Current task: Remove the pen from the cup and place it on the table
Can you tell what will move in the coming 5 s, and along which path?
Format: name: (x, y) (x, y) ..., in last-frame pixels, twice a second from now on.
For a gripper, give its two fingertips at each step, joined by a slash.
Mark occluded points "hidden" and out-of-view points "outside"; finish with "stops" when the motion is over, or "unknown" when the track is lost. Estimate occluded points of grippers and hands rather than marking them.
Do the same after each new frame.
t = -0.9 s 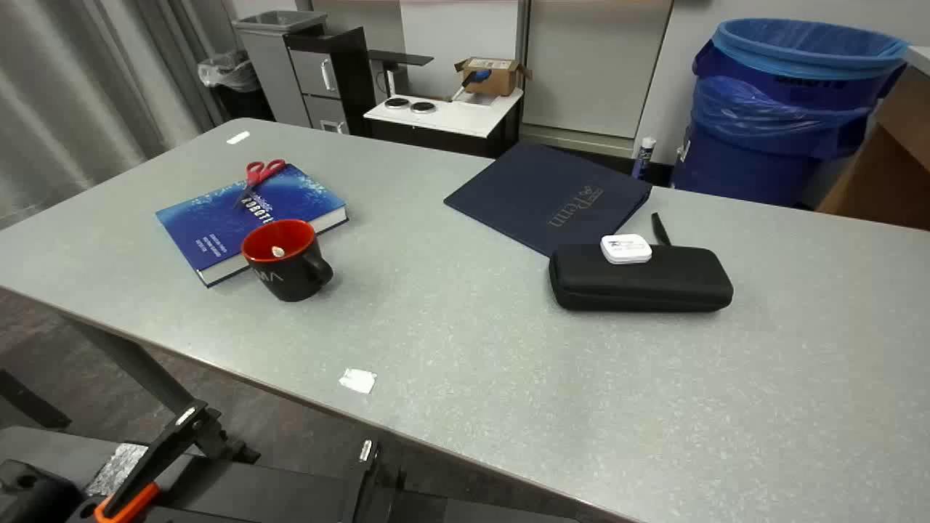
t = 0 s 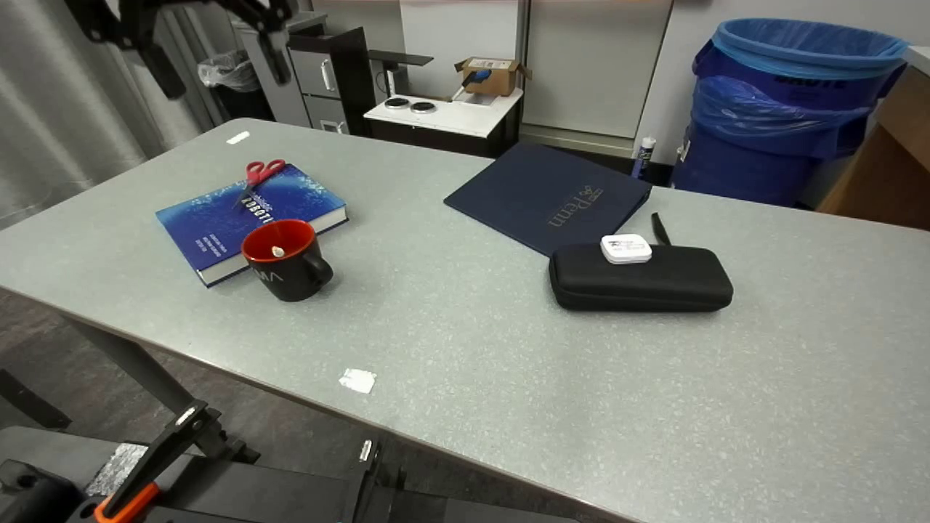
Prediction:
white and gray pen: (286, 260) (286, 260) (286, 260) (286, 260) (286, 260) (284, 244) (282, 227) (283, 194) (349, 192) (395, 238) (399, 254)
gripper: (284, 79)/(186, 93) (283, 134)/(190, 149) (297, 182)/(207, 195) (321, 232)/(242, 242) (319, 252)/(251, 257) (291, 254)/(264, 256) (282, 244)/(271, 244) (277, 194)/(265, 194) (344, 198)/(334, 197) (391, 247)/(380, 245) (415, 233)/(373, 226)

